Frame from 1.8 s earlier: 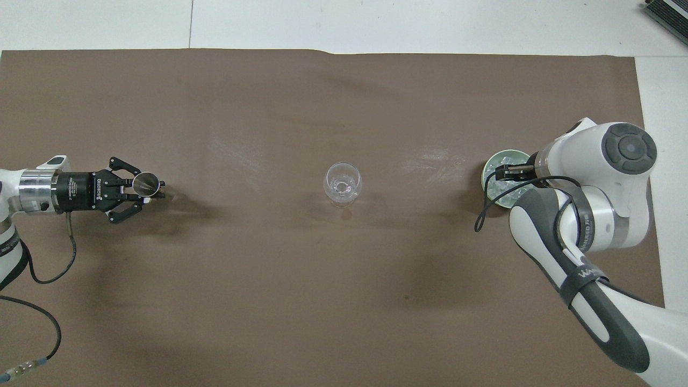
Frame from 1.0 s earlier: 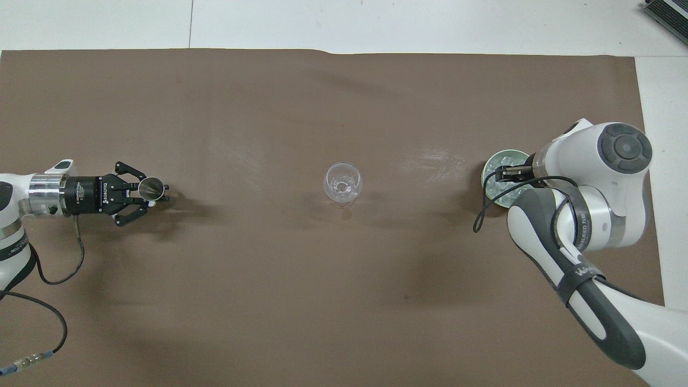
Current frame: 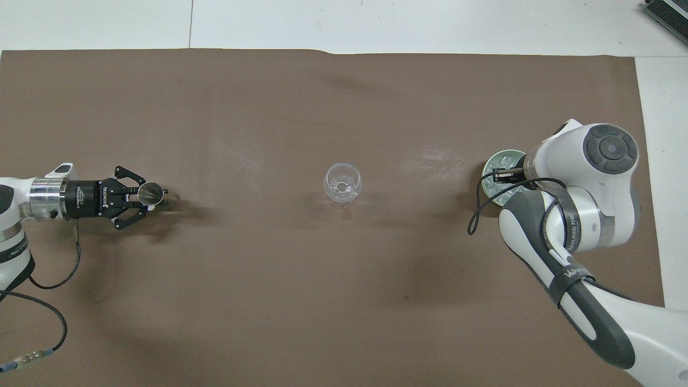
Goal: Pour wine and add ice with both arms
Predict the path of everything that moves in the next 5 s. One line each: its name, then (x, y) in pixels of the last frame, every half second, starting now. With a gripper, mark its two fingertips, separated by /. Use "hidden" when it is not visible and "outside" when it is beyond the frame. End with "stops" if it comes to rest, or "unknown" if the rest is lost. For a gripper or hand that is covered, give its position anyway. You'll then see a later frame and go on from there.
robot's left gripper: (164, 192)/(164, 201) (165, 194)/(165, 203) (165, 195)/(165, 203) (167, 197)/(167, 205) (162, 186)/(162, 218) (151, 186)/(151, 224) (132, 180)/(130, 219) (104, 169)/(96, 210) (83, 155)/(69, 197) (73, 146)/(50, 186) (58, 139)/(27, 178)
robot's right gripper: (515, 178)/(503, 178) (523, 167)/(510, 168) (546, 164)/(532, 164) (567, 164)/(551, 163) (557, 158)/(540, 156) (483, 165)/(466, 161) (405, 170)/(388, 165) (370, 176)/(354, 172) (358, 178)/(342, 175) (355, 178)/(340, 175) (351, 179)/(336, 176)

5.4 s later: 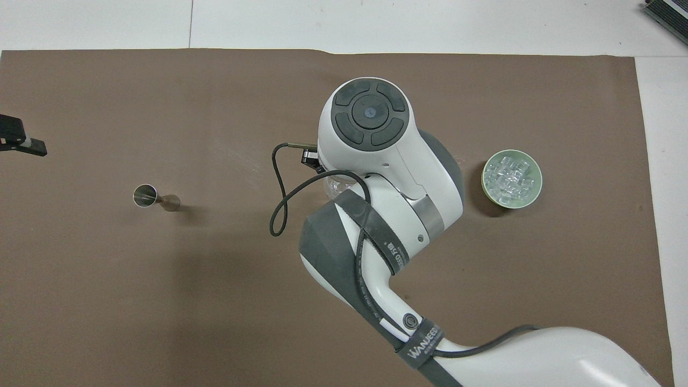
robot's left gripper: (42, 151)/outside (48, 179)/outside (76, 198)/(17, 197) (69, 186)/(7, 185) (64, 186)/(2, 185) (61, 188)/outside stops
robot's right gripper: (347, 173)/(333, 170) (349, 179)/(335, 176) (349, 179)/(335, 177) (351, 178)/(336, 176) (351, 178)/(335, 176) (351, 179)/(335, 176) (352, 179)/(334, 176) (352, 176)/(334, 173) (368, 170)/(344, 165) (443, 164)/(403, 150) (531, 166)/(471, 148)

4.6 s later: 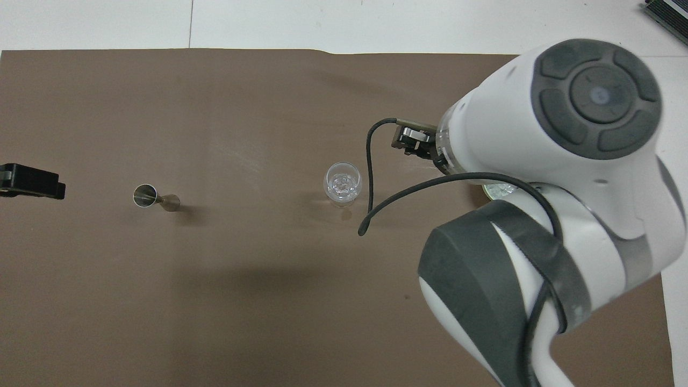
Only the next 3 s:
robot's right gripper: (460, 165)/(412, 149) (547, 171)/(485, 153) (616, 208)/(545, 191) (674, 223)/(600, 209) (679, 218)/(604, 210) outside/(616, 206) outside/(616, 207)

